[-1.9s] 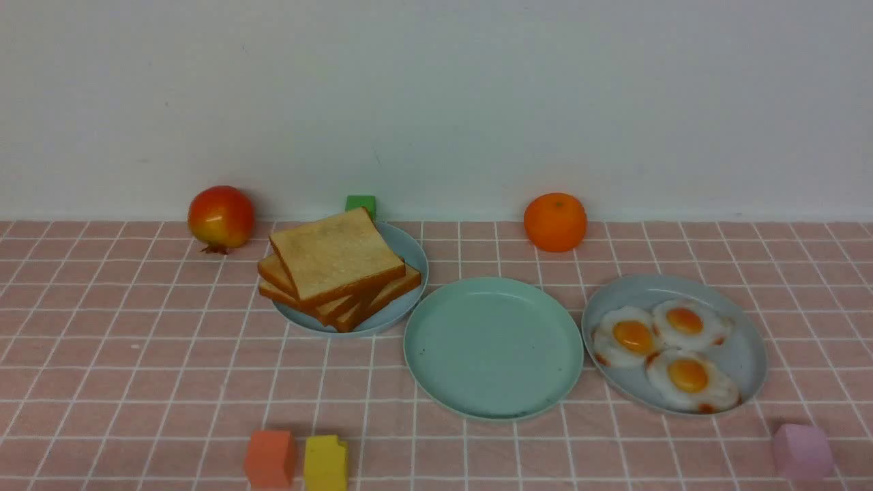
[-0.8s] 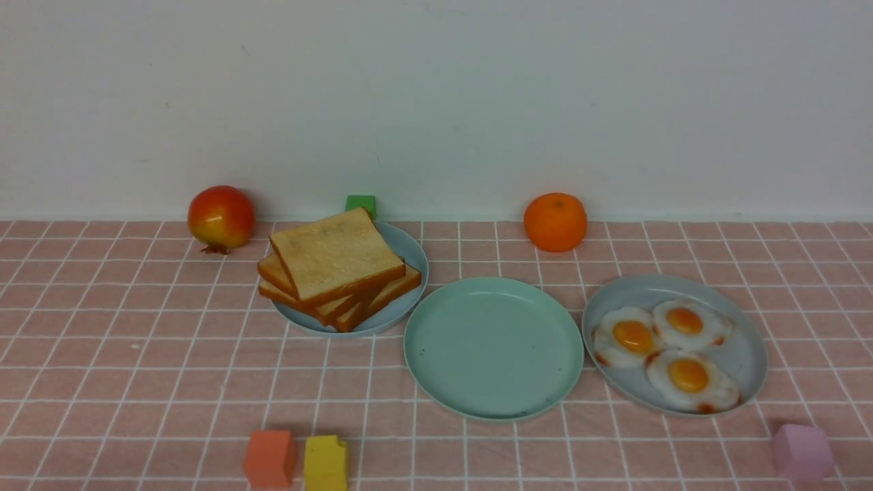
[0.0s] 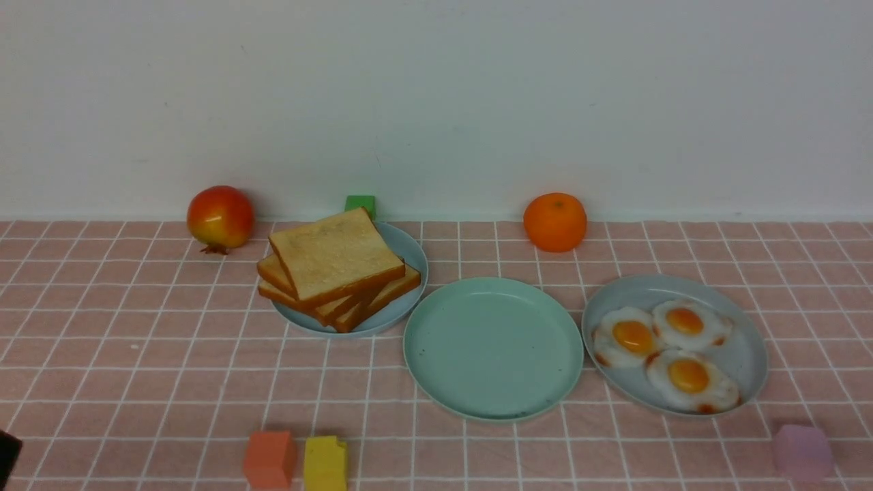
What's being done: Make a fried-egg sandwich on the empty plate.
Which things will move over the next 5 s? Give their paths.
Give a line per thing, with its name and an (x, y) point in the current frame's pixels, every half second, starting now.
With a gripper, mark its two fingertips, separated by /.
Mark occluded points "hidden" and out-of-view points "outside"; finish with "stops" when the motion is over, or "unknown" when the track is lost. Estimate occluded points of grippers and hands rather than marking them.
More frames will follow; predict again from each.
toast slice: (337, 255) (337, 255) (337, 255) (337, 255) (338, 255) (340, 255) (344, 254) (345, 254) (342, 245) (336, 230) (422, 180)
robot's left gripper: outside/(2, 451) outside (52, 270)/(85, 256) (192, 297)/(221, 287) (225, 202)/(251, 191) (266, 254)/(296, 238) (276, 247)/(304, 230) (281, 236)/(308, 219) (294, 239)/(303, 233) (286, 201)/(293, 197) (401, 163)/(409, 159)
robot's right gripper: outside outside outside outside (812, 365)/(844, 367) (786, 364)/(816, 368) (785, 364)/(814, 368) (785, 374)/(814, 378) (784, 378)/(814, 382) (786, 385)/(816, 388) (833, 368)/(870, 375)

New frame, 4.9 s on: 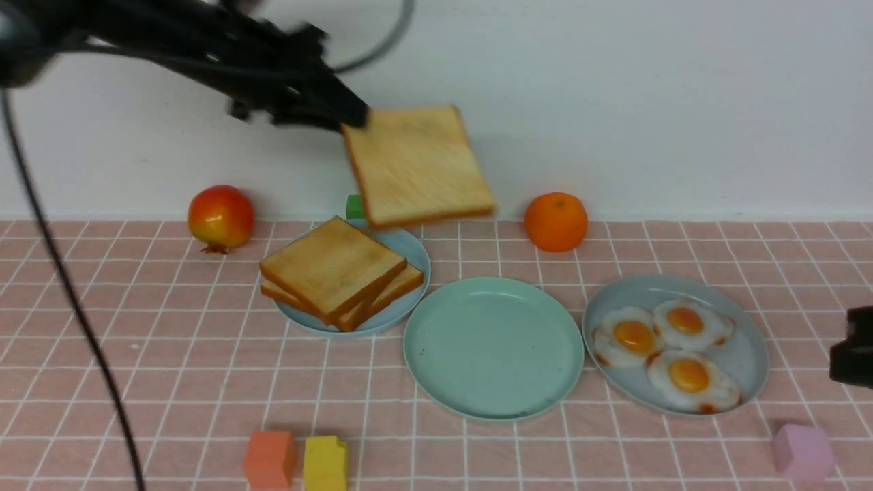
toast slice: (417, 166) (440, 237) (462, 307) (473, 340) stops
fried egg: (690, 325) (690, 325) (690, 325) (690, 325) (690, 325) (687, 325) (679, 325) (673, 329) (657, 326) (598, 306) (509, 316)
robot's left gripper: (362, 128)/(370, 123) (464, 274)/(473, 273) (441, 297)/(451, 296) (415, 257)/(463, 249) (343, 163)/(398, 158) (315, 208)/(370, 210) (318, 206)/(373, 207) (321, 204)/(376, 205) (323, 202)/(377, 203) stops
robot's right gripper: (829, 365)/(865, 371) (812, 378)/(849, 385) (800, 364)/(844, 371) (717, 272)/(788, 298) (684, 308)/(740, 344) (681, 308)/(729, 346) (696, 330)/(709, 339) (708, 333)/(713, 336) (708, 316)/(711, 318) (641, 297)/(643, 298) (508, 277)/(510, 277)

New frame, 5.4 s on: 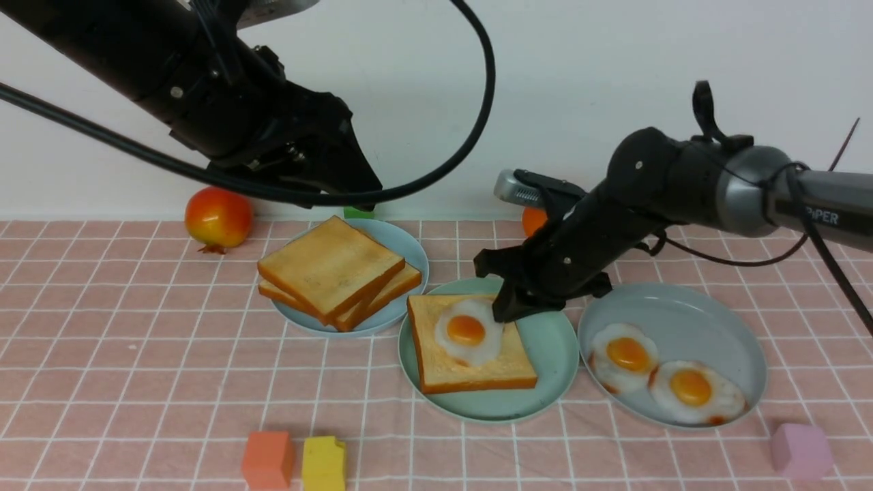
toast slice: (471, 342) (471, 342) (471, 342) (471, 342) (477, 349) (495, 351) (496, 353) (487, 357) stops
fried egg: (469, 333) (471, 338) (471, 338) (471, 338) (476, 343) (492, 343) (493, 345) (486, 351) stops
robot's left gripper: (319, 197)/(374, 199) (318, 199)/(373, 200) (318, 200)/(373, 202) (318, 201)/(373, 203) (318, 202)/(373, 204) (318, 202)/(372, 204) (317, 202)/(372, 204) (302, 177)/(358, 176) (238, 243)/(281, 229) (265, 261)/(300, 244) (281, 261)/(288, 257)
robot's right gripper: (495, 314)/(499, 315) (501, 291)/(540, 296) (509, 281)/(532, 288) (492, 295)/(515, 305) (498, 305)/(502, 307) (524, 289)/(529, 290) (512, 308)/(517, 309) (497, 277)/(531, 289) (480, 225)/(523, 233) (456, 249)/(498, 248) (457, 245)/(498, 244)

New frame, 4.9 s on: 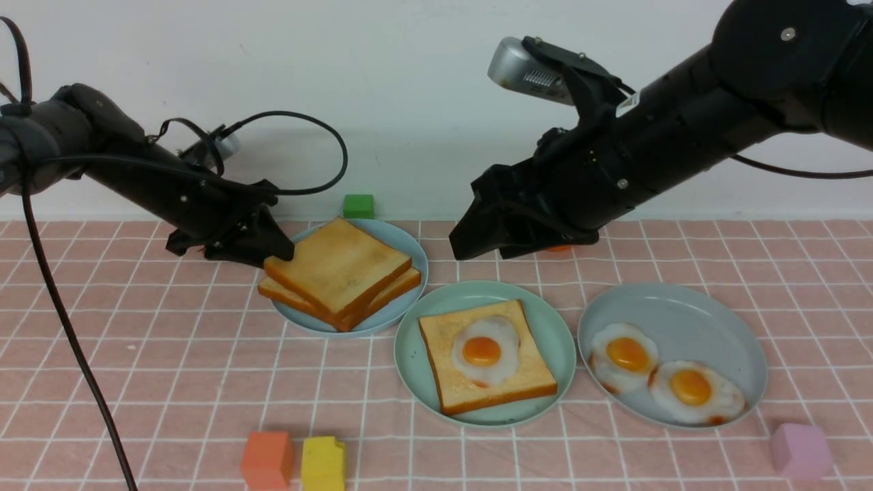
toast slice: (337, 269) (353, 240) (417, 237) (492, 330) (486, 327) (483, 330) (482, 336) (480, 341) stops
robot's left gripper: (276, 264)/(293, 256) (282, 247)/(285, 246) (349, 215)/(351, 214) (434, 282)/(436, 284) (435, 283)/(437, 284) (435, 288)/(437, 289) (432, 286)/(438, 289) (428, 275)/(447, 285) (410, 212)/(433, 213) (381, 138)/(382, 138) (263, 378)/(264, 378)
robot's right gripper: (457, 245)/(498, 244) (463, 242)/(505, 239) (603, 230)/(654, 220) (639, 232)/(690, 223) (633, 228)/(683, 219) (633, 229)/(684, 220) (633, 228)/(684, 221) (633, 228)/(684, 221) (645, 213)/(670, 208) (777, 208)/(778, 208) outside

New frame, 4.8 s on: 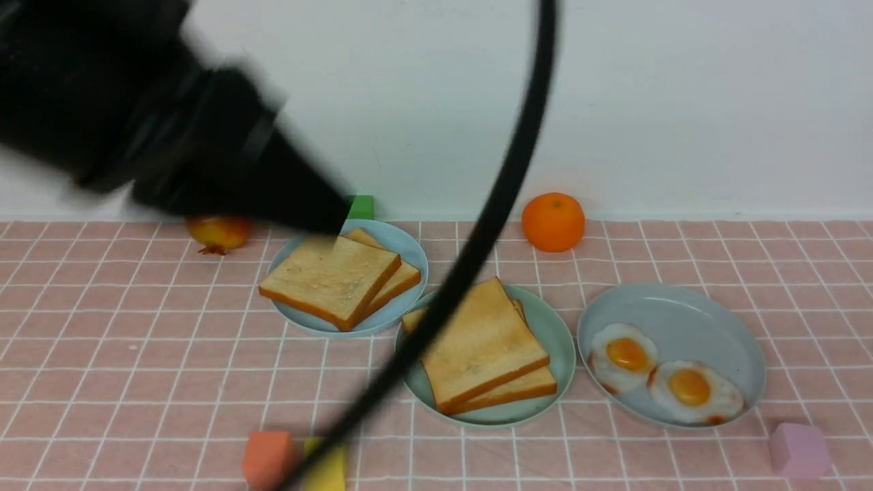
robot's left gripper: (325, 214)/(326, 214) outside outside (18, 345)/(20, 345) outside outside outside stops

